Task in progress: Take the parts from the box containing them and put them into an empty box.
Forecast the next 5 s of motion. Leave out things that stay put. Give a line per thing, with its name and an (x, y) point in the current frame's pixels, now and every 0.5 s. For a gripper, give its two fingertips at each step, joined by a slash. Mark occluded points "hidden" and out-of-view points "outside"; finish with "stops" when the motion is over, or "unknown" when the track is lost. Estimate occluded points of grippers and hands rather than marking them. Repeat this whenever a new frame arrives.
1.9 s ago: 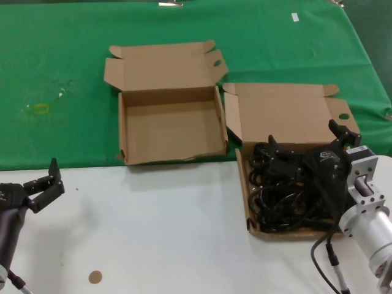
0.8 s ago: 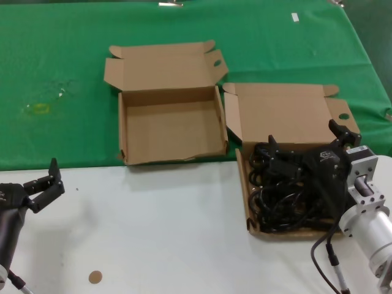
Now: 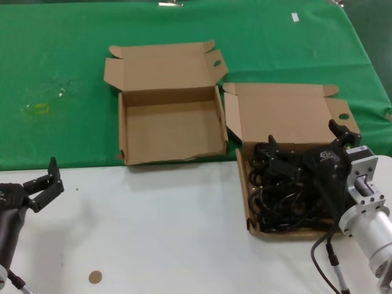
black bundled power cord: (295, 195) (295, 195) (295, 195) (295, 195) (295, 195) (295, 195) (295, 195) (295, 195) (296, 191) (299, 185) (301, 168)
robot's left gripper: outside/(55, 159) outside/(49, 156) (5, 156)/(40, 153) (16, 153)/(31, 152) (21, 152)/(26, 152) stops
robot's right gripper: (273, 140)/(331, 125) (280, 141)/(338, 125) (294, 130)/(351, 106) (288, 152)/(328, 104) (309, 187)/(318, 124) (316, 214)/(306, 152) (315, 214)/(303, 159) (309, 206)/(300, 165) (304, 198)/(300, 179) (306, 194)/(303, 185) (307, 175)/(305, 167)

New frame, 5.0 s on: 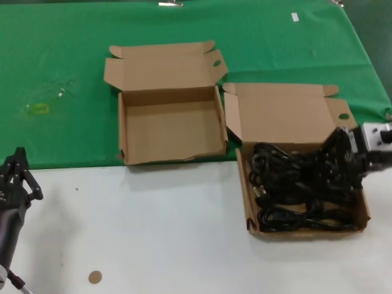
black bundled power cord: (301, 168) (252, 124) (217, 118) (182, 111) (167, 117) (166, 126) stops
robot's left gripper: (21, 152)/(26, 152) (21, 152)/(26, 152) (21, 152)/(26, 152) (21, 152)/(26, 152) (21, 152)/(26, 152) (21, 152)/(26, 152) (20, 152)/(27, 152) (15, 153)/(31, 152) outside/(45, 154) outside/(52, 158) outside/(55, 159)
robot's right gripper: (307, 175)/(305, 167) (253, 130)/(252, 122) (187, 117)/(186, 109) (166, 116)/(165, 108) (171, 113)/(169, 104) (171, 117)/(168, 95) (167, 127)/(164, 87) (156, 138)/(167, 84) (163, 137)/(193, 87) (193, 134)/(237, 96) (240, 135)/(293, 112)

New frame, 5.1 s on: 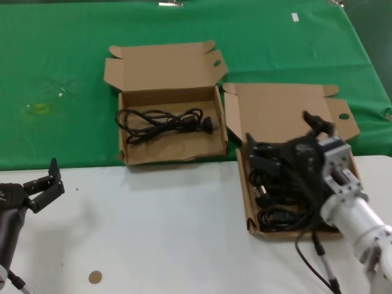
robot's right gripper: (251, 136)/(306, 116) (273, 139)/(331, 124) stops

